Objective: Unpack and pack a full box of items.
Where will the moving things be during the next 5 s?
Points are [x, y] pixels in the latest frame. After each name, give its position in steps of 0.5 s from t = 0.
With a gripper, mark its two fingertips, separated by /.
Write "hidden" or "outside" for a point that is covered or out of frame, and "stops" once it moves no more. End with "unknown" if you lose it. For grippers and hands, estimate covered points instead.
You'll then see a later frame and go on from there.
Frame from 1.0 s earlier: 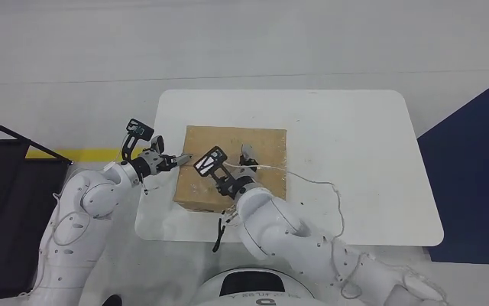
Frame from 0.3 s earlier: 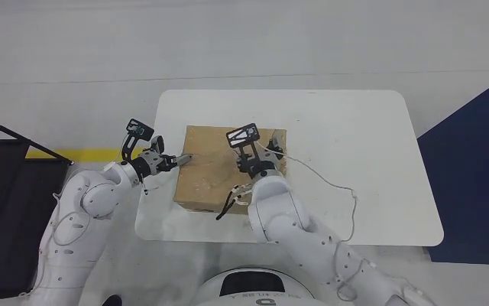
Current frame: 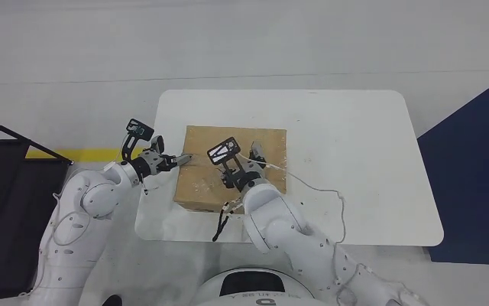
clear tape strip: [209, 175] [211, 171] [219, 153] [235, 139] [247, 155] [245, 155] [245, 156] [245, 160] stops
robot's right gripper: [215, 171]/[257, 144] [213, 170]/[252, 142] [222, 146]/[267, 128] [266, 124]/[319, 126] [299, 129]/[346, 147] [287, 130]/[317, 147] [292, 139]/[293, 140] [301, 148]/[302, 149] [292, 150]/[309, 167] [292, 159]/[292, 160] [295, 158]/[295, 158]

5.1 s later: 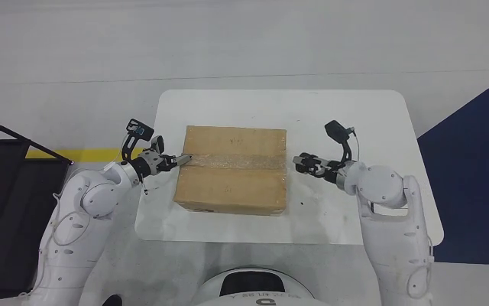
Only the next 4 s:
robot's right gripper: [295, 158]/[295, 159] [304, 154]/[313, 159] [302, 141]/[331, 159] [221, 133]/[243, 135] [167, 149]/[198, 156] [170, 147]/[203, 157] [199, 146]/[232, 160] [223, 142]/[256, 159] [248, 137]/[280, 158]

